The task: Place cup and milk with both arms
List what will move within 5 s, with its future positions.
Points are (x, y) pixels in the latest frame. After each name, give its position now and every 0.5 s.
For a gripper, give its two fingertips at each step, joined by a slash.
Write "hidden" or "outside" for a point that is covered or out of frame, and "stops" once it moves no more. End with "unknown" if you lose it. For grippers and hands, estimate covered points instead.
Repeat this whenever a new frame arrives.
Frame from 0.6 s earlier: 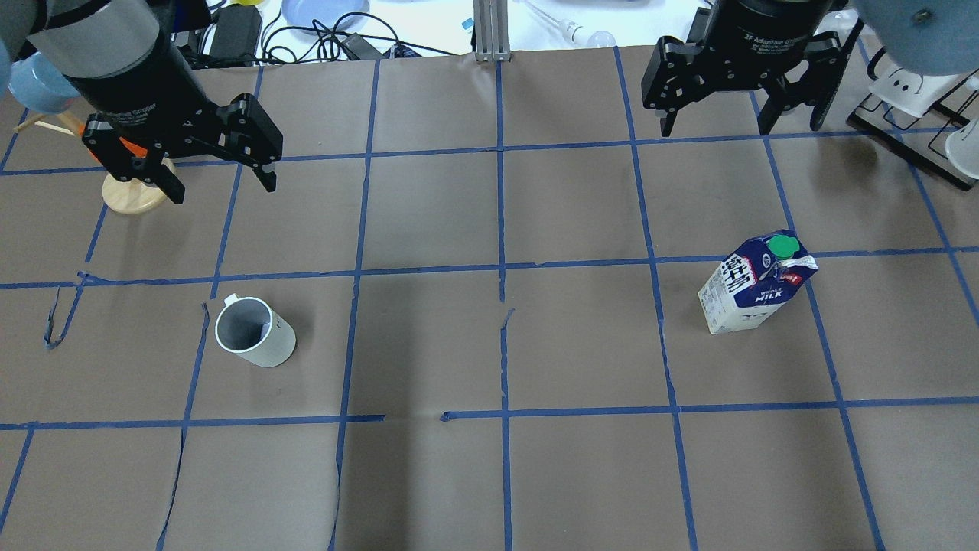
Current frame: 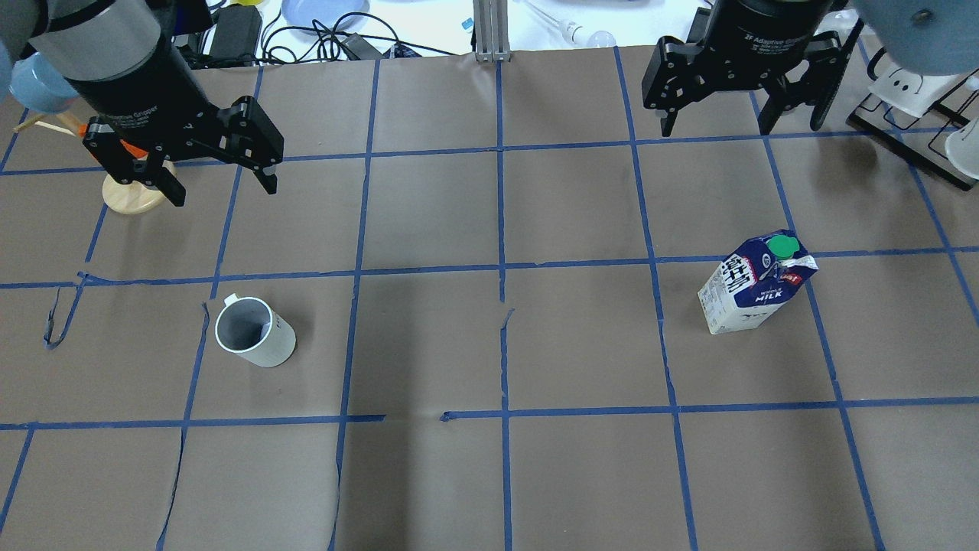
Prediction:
blue and white milk carton: (756, 283) (756, 283) (756, 283) (756, 283) (756, 283) (756, 283) (756, 283) (756, 283) (757, 278) (725, 274) (638, 283)
robot's left gripper: (186, 198)/(270, 186) (191, 208)/(274, 196) (192, 216)/(275, 205) (191, 216)/(274, 205) (192, 216)/(275, 205) (192, 216)/(274, 205) (182, 236)/(261, 222) (181, 297)/(246, 274) (177, 330)/(237, 304) (184, 346)/(239, 320) (208, 343)/(231, 332)
robot's right gripper: (669, 128)/(759, 129) (669, 128)/(759, 129) (670, 127)/(760, 129) (670, 127)/(760, 129) (671, 129)/(761, 130) (697, 166)/(780, 160) (743, 231)/(814, 222) (743, 275)/(804, 267) (756, 258)/(782, 255) (717, 235)/(742, 235) (606, 256)/(631, 259)

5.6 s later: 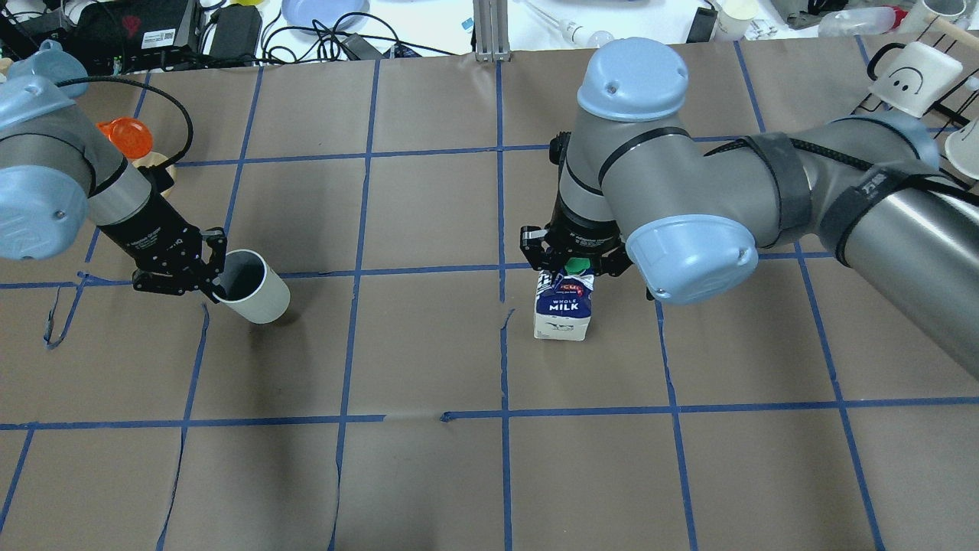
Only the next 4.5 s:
white mug: (251, 286) (320, 261) (384, 272) (425, 294) (428, 307) stops
robot's left gripper: (219, 299)/(222, 298) (290, 268)/(292, 267) (369, 281)/(371, 279) (402, 305)/(405, 304) (393, 296)/(415, 280) (332, 212)/(392, 183) (225, 162)/(300, 141) (167, 182)/(248, 167) (173, 199)/(254, 182) (175, 204)/(256, 187)
robot's right gripper: (555, 275)/(580, 277) (546, 277)/(571, 280) (540, 265)/(585, 268) (568, 183)/(642, 184) (645, 145)/(728, 143) (656, 154)/(740, 149) stops

